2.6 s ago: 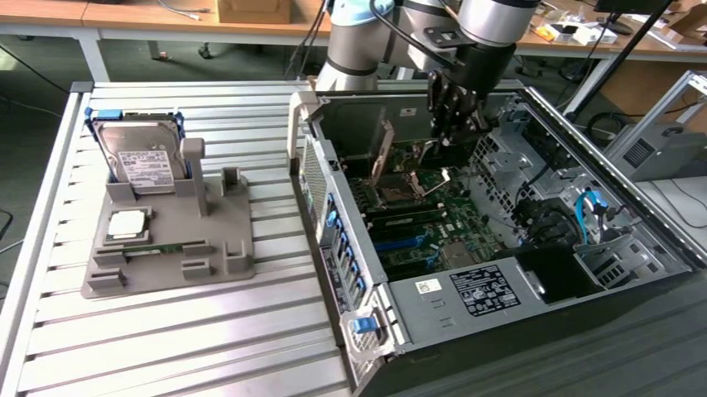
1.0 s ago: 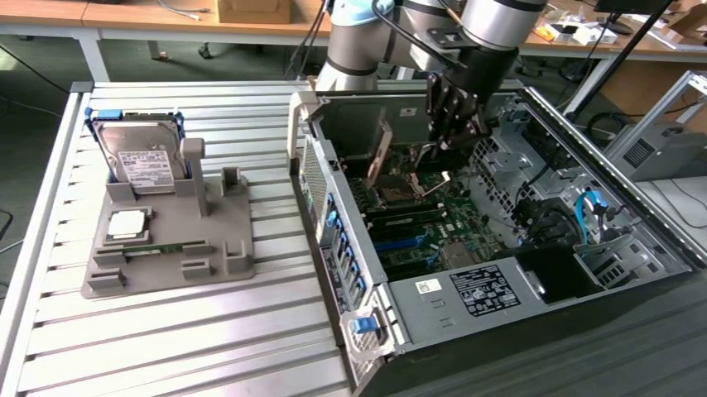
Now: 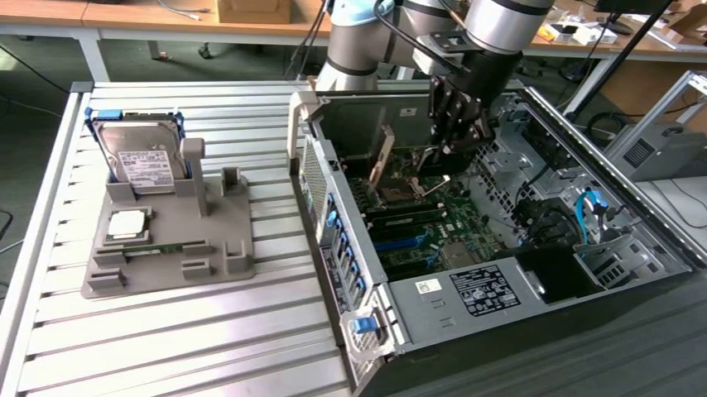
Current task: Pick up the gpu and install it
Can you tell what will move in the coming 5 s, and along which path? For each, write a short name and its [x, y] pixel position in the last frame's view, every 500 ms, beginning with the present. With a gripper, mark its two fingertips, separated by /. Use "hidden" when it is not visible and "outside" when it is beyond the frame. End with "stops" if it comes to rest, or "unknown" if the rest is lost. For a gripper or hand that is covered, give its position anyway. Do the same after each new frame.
graphics card: [429, 160] [429, 161] [429, 163] [431, 164] [432, 167] [433, 168] [434, 170] [435, 172] stops
gripper: [435, 151]/[440, 159] [435, 153]/[441, 161] [436, 154]/[442, 162] [437, 156]/[443, 164] [438, 157]/[444, 166] [439, 159]/[445, 167] [440, 161]/[446, 169] [442, 163]/[447, 171] stops

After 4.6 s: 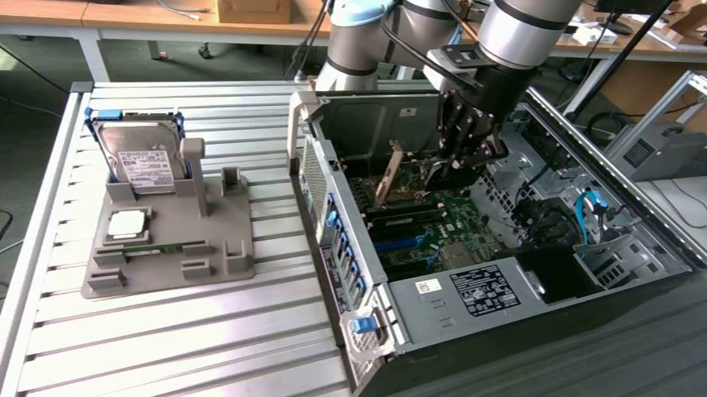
graphics card: [436, 174] [437, 176] [438, 177] [438, 178] [439, 179] [439, 180] [439, 182] [440, 184] stops
gripper: [443, 165]/[449, 174] [444, 166]/[450, 175] [445, 168]/[450, 176] [445, 169]/[451, 177] [446, 170]/[451, 178] [446, 171]/[452, 179] [446, 172]/[452, 181] [447, 174]/[452, 183] stops

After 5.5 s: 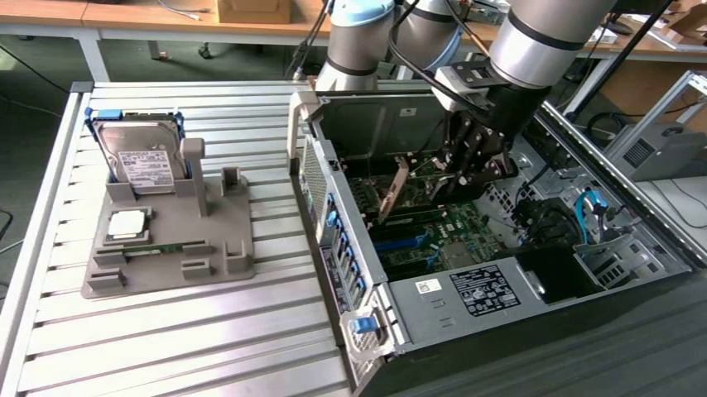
graphics card: [442, 190] [443, 192] [444, 193] [445, 194] [445, 196] [445, 198] [446, 200] [447, 201] stops
gripper: [449, 180]/[455, 189] [450, 181]/[456, 191] [451, 182]/[457, 192] [451, 184]/[457, 193] [452, 185]/[458, 194] [453, 186]/[458, 196] [453, 187]/[459, 197] [454, 189]/[460, 198] [455, 191]/[461, 201] stops

